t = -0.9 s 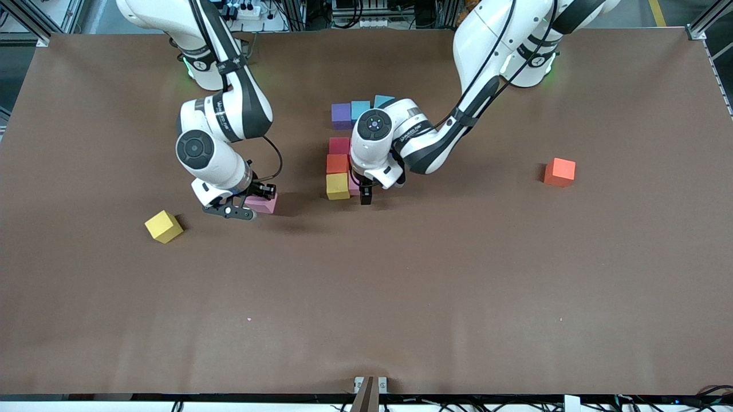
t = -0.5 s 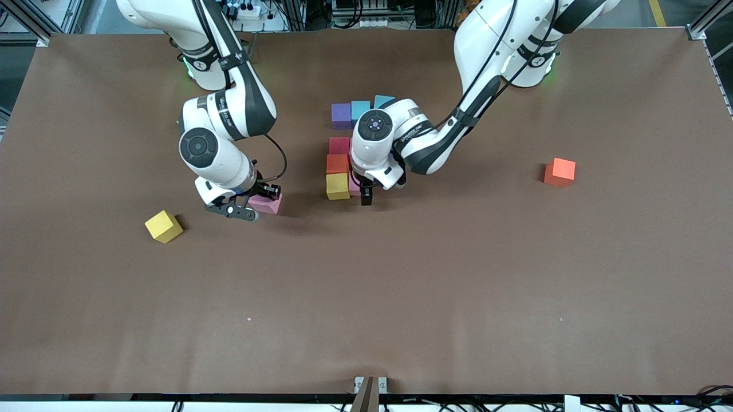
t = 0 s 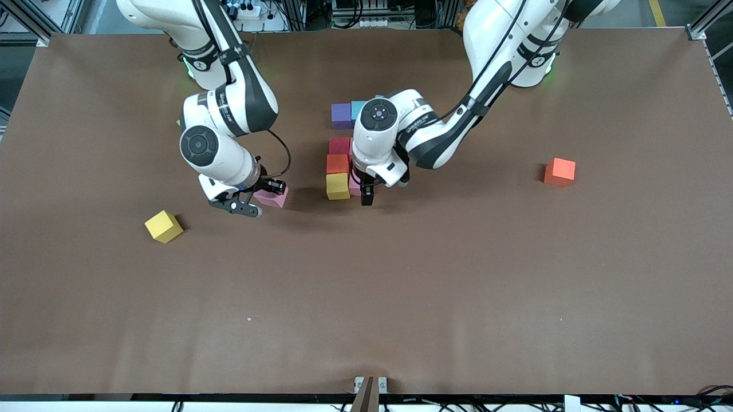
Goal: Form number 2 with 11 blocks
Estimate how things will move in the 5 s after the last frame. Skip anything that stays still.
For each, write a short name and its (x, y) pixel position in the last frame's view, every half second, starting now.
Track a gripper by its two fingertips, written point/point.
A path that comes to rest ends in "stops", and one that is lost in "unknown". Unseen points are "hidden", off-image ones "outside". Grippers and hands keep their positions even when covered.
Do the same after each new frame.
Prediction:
pink block: (271, 196) (272, 193) (283, 193) (325, 192) (355, 185) (374, 180) (381, 178) (385, 178) (384, 181) stops
robot's left gripper: (364, 201)/(362, 172) (371, 201)/(372, 171) (393, 201)/(402, 170) (452, 207)/(476, 181) (524, 202)/(558, 181) (572, 203)/(611, 189) (589, 200)/(629, 192) (594, 195)/(635, 188) stops
robot's right gripper: (263, 186)/(280, 191) (263, 183)/(279, 189) (276, 183)/(290, 191) (319, 180)/(331, 191) (361, 178)/(369, 192) (376, 168)/(381, 183) (384, 168)/(385, 184) (389, 168)/(388, 184) (389, 170)/(388, 186) (386, 174)/(385, 189) (385, 175)/(384, 191)

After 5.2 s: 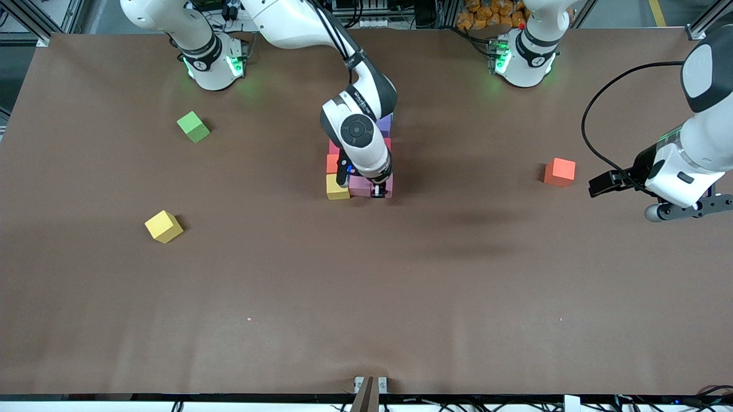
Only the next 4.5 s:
robot's left gripper: (593, 194)/(633, 187) (593, 194)/(633, 187) (593, 194)/(633, 187) (600, 188)/(643, 181) (592, 175)/(639, 170) (608, 167)/(657, 162) (626, 157)/(677, 154) (626, 152)/(677, 150) (629, 147)/(680, 144) (631, 143)/(682, 139)
robot's right gripper: (385, 176)/(384, 191) (384, 171)/(383, 196) (386, 168)/(385, 196) (382, 162)/(383, 191) (331, 179)/(340, 209) (245, 206)/(264, 235) (167, 216)/(194, 236) (120, 195)/(157, 201) (74, 166)/(115, 162) (7, 141)/(59, 135)

